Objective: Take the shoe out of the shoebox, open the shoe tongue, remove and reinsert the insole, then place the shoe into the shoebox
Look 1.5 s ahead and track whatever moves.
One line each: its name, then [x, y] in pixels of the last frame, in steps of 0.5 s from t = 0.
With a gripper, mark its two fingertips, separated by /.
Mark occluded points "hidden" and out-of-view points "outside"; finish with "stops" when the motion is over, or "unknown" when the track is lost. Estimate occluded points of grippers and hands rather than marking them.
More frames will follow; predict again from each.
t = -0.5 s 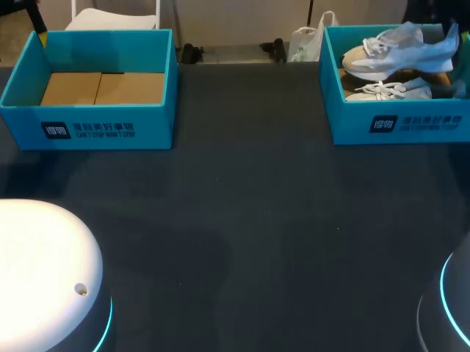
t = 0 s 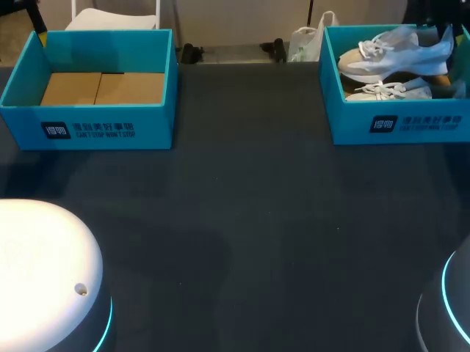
white sneaker: [397, 56] [395, 59] [395, 65] [395, 68]
robot's right gripper: [452, 47]/[456, 45] [449, 52]/[453, 51] [447, 61]/[451, 60] [445, 66]/[450, 64]

